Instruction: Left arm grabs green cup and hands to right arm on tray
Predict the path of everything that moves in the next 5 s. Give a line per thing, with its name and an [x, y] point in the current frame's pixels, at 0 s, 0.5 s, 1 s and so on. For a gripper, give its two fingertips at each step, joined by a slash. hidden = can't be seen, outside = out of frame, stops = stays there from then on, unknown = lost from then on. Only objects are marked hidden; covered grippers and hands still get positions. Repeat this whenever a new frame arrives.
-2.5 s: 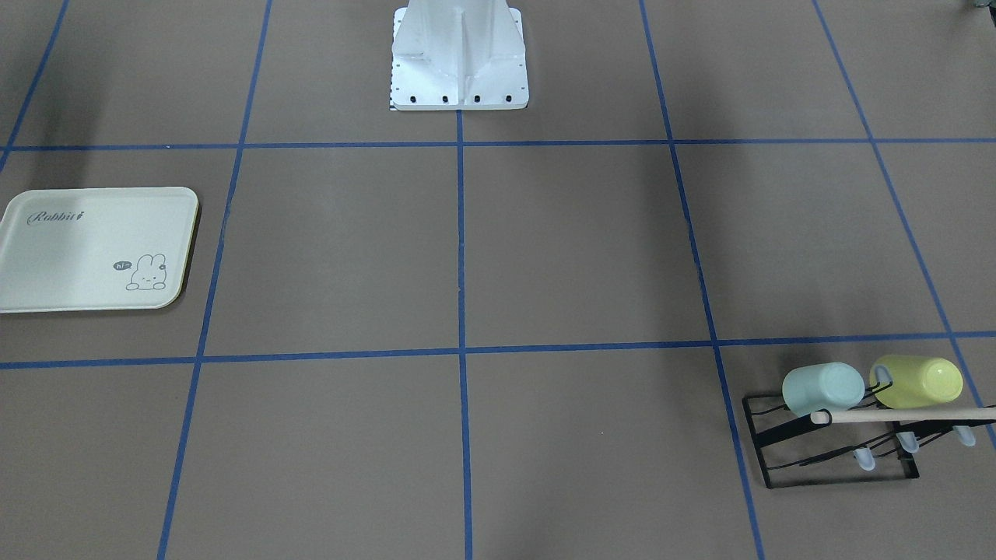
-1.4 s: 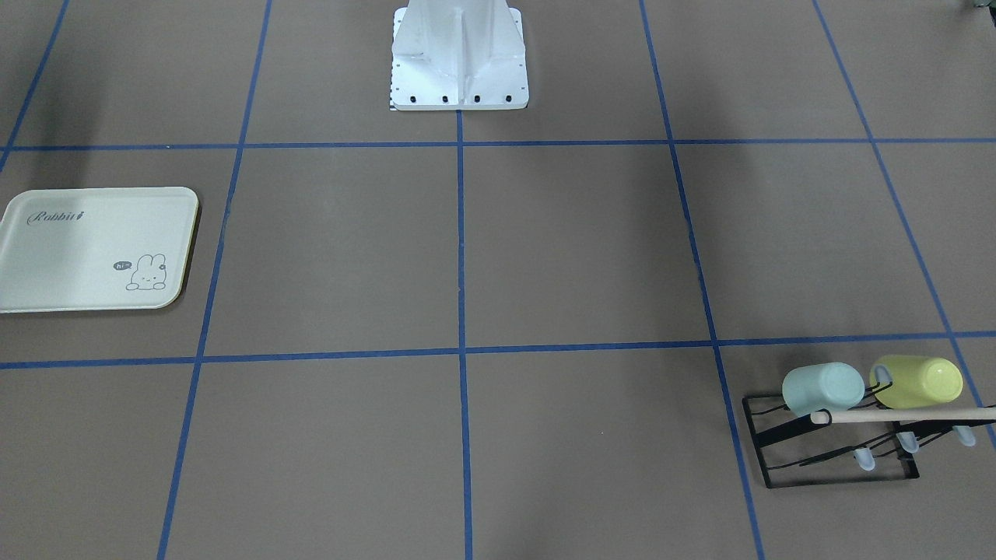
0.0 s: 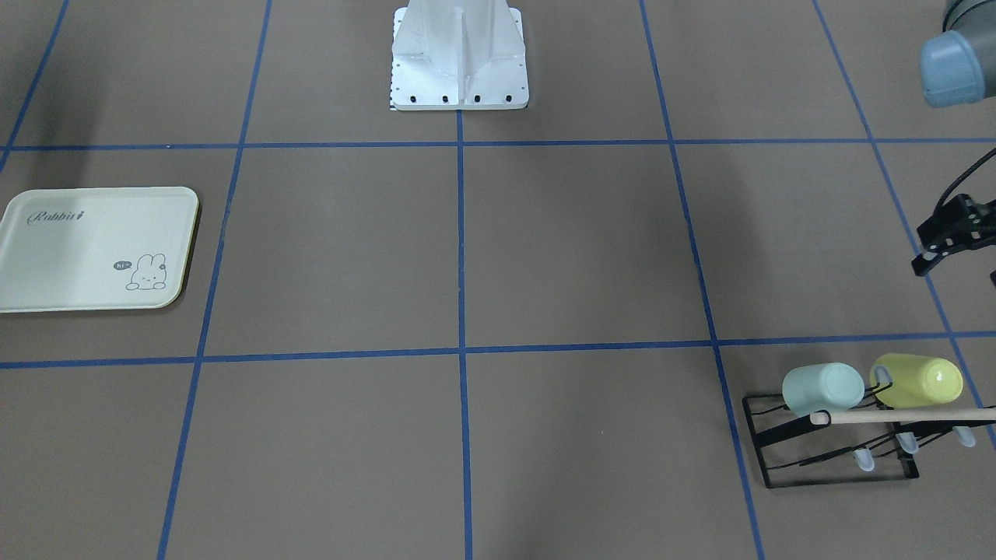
pale green cup: [823, 389] [823, 389] [823, 389] [823, 389] [821, 390] [819, 390] [820, 390] [830, 390] [808, 376] [778, 359] [732, 336]
robot's left gripper: [994, 282]/[921, 270] [921, 347]/[850, 335] [882, 373]/[812, 362] [872, 385]/[805, 373] [868, 387]/[801, 375] [859, 387]/[798, 377] [847, 388]/[801, 380] [863, 386]/[815, 378] [876, 361]/[823, 352] [839, 342]/[788, 336] [770, 329]/[726, 324]

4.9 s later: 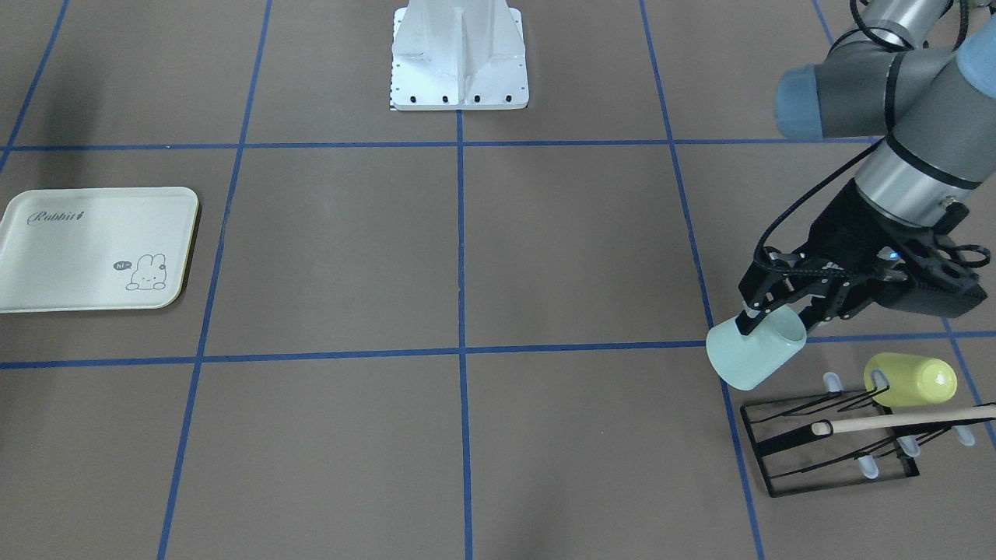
pale green cup: [756, 347] [673, 310] [607, 256] [553, 188] [499, 120] [470, 76] [458, 61] [451, 55] [443, 49] [434, 43] [430, 42]
robot's left gripper: [789, 335]/[743, 329] [708, 306]/[671, 300] [620, 251]/[593, 238] [552, 180]/[531, 160] [512, 122]/[495, 96] [493, 81]/[479, 52] [478, 68]/[464, 40] [474, 66]/[459, 38] [466, 61]/[450, 32] [456, 54]/[440, 25] [454, 53]/[437, 24]
robot's right gripper: outside outside [60, 198]/[30, 214] [126, 149]/[110, 183] [211, 81]/[211, 134] [249, 2]/[274, 68] outside/[340, 53] outside/[390, 55] outside/[405, 52] outside/[411, 51] outside/[420, 47]

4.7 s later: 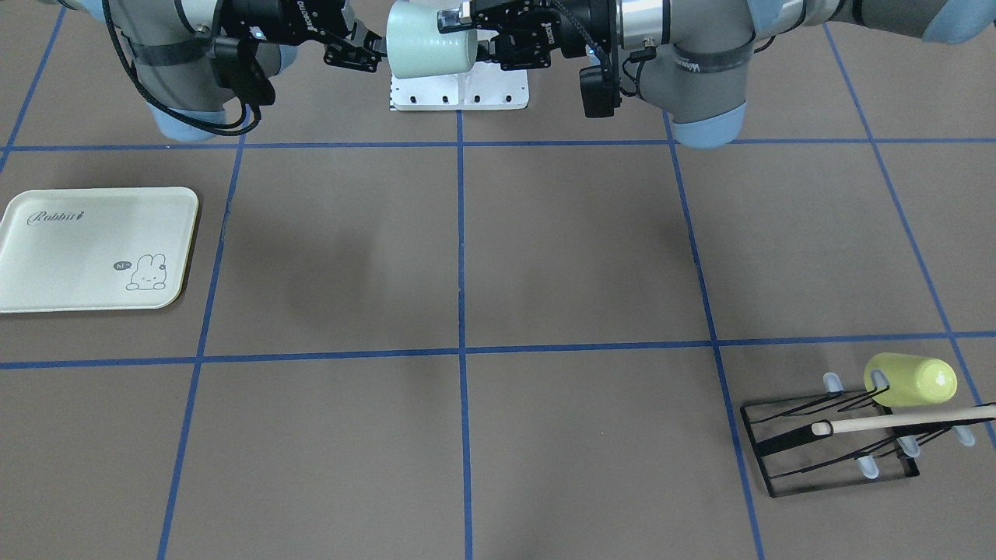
pale green cup: [431, 40] [430, 43] [419, 64] [400, 99] [378, 136] [301, 178] [224, 220] [147, 249] [74, 217] [47, 226] [53, 232]
robot's left gripper: [455, 53]/[439, 24] [454, 52]/[437, 23] [455, 50]/[434, 7] [460, 52]/[436, 3] [475, 71]/[450, 26] [526, 128]/[489, 95] [588, 203]/[540, 183] [685, 261]/[626, 246] [884, 263]/[811, 245] outside/[969, 211] outside
robot's right gripper: outside/[415, 51] [420, 10]/[425, 40] [418, 22]/[420, 41] [411, 46]/[411, 49] [382, 118]/[381, 119] [299, 180]/[298, 180] [234, 240]/[233, 240] [175, 244]/[172, 244] [108, 210]/[104, 210] [73, 216]/[70, 216] [58, 221]/[55, 221]

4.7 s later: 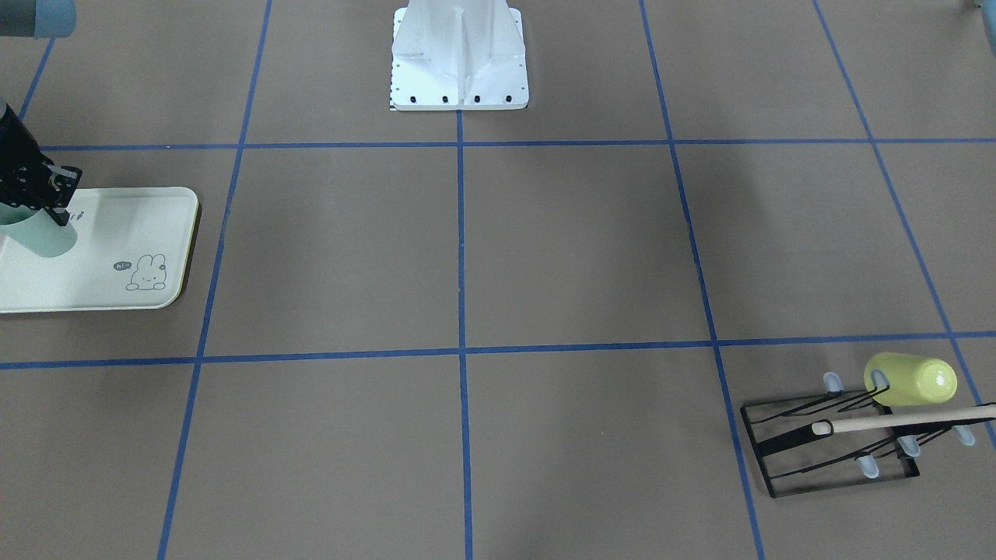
pale green cup: [37, 229] [61, 234] [84, 239] [97, 241] stops
robot's right gripper: [65, 221]/[62, 221] [60, 222]/[58, 222] [102, 233]/[100, 233] [127, 235]/[105, 235] [112, 213]/[51, 213] [17, 201]/outside outside outside outside stops

